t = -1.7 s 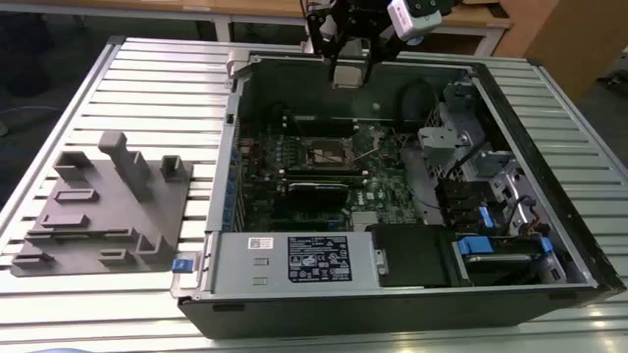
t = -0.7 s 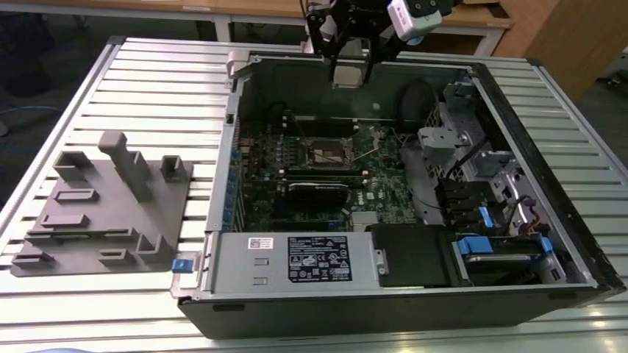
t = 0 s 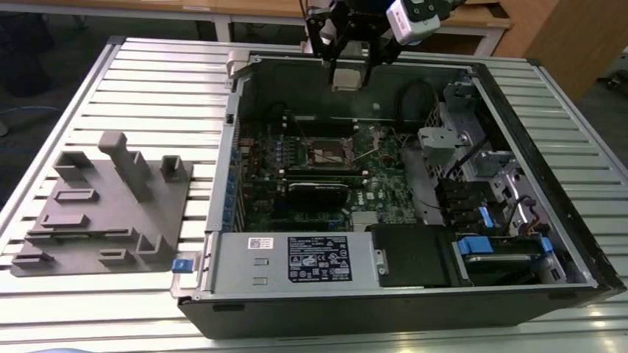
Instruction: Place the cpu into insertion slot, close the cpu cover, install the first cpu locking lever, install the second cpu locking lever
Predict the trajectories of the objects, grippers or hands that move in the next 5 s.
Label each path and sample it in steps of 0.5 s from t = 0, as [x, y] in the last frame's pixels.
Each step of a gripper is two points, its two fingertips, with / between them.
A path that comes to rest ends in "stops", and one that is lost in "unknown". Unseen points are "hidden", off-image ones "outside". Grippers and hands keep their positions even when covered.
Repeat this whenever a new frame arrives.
silver CPU chip: [346, 79] [345, 84] [344, 90] [343, 94] [343, 95] [342, 96] [339, 98] [338, 102] [337, 105] stops
gripper: [360, 93]/[332, 92] [359, 97]/[332, 97] [358, 102]/[331, 101] [357, 106]/[331, 105] [357, 107]/[330, 107] [357, 108]/[330, 107] [353, 109]/[327, 109] [351, 114]/[325, 113] stops

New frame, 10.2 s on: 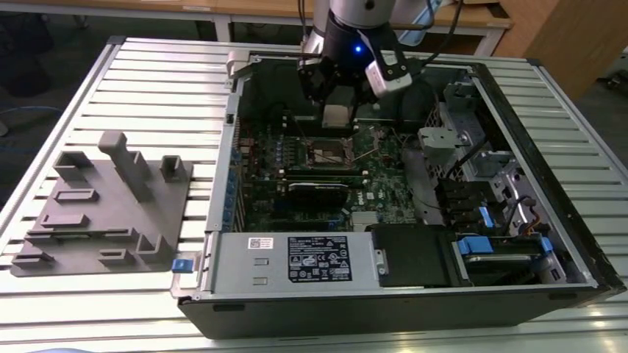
silver CPU chip: [336, 116] [335, 117] [335, 118] [335, 119] [335, 120] [334, 122] [334, 126] [333, 129] [333, 133] stops
gripper: [349, 125]/[324, 125] [349, 127]/[324, 127] [349, 129]/[324, 128] [349, 129]/[324, 128] [349, 129]/[324, 128] [348, 131]/[323, 130] [347, 134]/[323, 133] [347, 137]/[322, 137] [346, 141]/[322, 140] stops

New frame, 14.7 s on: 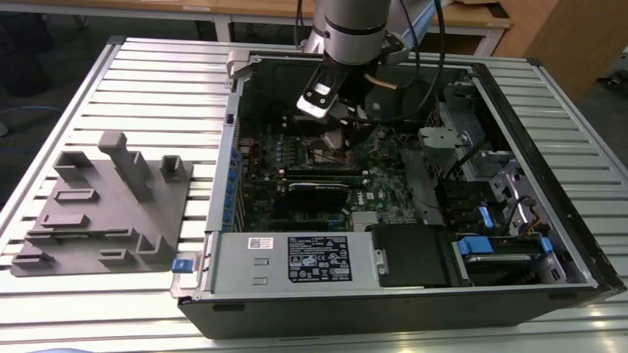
gripper: [347, 156]/[335, 139] [347, 157]/[337, 140] [346, 158]/[338, 140] [345, 159]/[339, 141] [344, 160]/[340, 142] [343, 161]/[342, 143] [343, 162]/[342, 143] [342, 161]/[341, 143] [338, 160]/[337, 142] stops

